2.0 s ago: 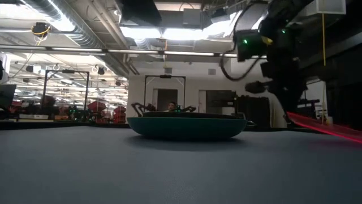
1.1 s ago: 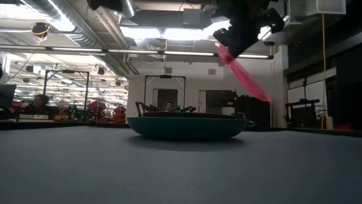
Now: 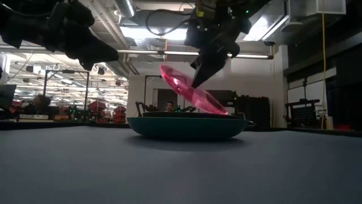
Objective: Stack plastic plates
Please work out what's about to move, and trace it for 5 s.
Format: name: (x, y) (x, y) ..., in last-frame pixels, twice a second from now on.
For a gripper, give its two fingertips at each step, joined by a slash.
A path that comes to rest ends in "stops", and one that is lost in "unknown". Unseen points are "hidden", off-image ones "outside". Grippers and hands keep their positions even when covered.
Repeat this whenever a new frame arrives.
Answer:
translucent pink plastic plate: (194, 93) (193, 101) (192, 103) (192, 107) hidden hidden hidden hidden hidden hidden hidden
robot's left gripper: (119, 58)/(118, 54) (120, 59)/(119, 56) (122, 52)/(121, 49) (122, 51)/(121, 48) (122, 52)/(121, 50) (115, 52)/(113, 49) (109, 61)/(107, 58) (106, 54)/(104, 52) (105, 49)/(103, 47) stops
robot's right gripper: (194, 86)/(194, 86) (193, 97)/(193, 97) (194, 98)/(194, 98) (195, 98)/(194, 98) (200, 94)/(198, 94) (213, 42)/(211, 43) outside outside/(274, 1) (310, 2)/(307, 4) (302, 11)/(299, 13) (284, 47)/(282, 47)

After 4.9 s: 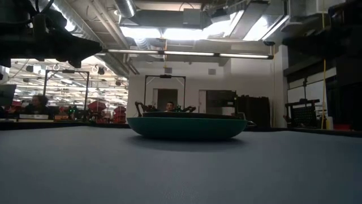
robot's left gripper: (103, 49)/(101, 46) (103, 50)/(101, 47) (103, 54)/(101, 52) (102, 63)/(100, 60) (102, 63)/(100, 60) (101, 62)/(99, 60) (98, 58)/(95, 55) stops
robot's right gripper: (286, 39)/(283, 40) (283, 57)/(281, 56) (283, 58)/(281, 57) (279, 72)/(277, 71) (279, 73)/(277, 71) (279, 73)/(277, 71) (281, 59)/(280, 58) stops

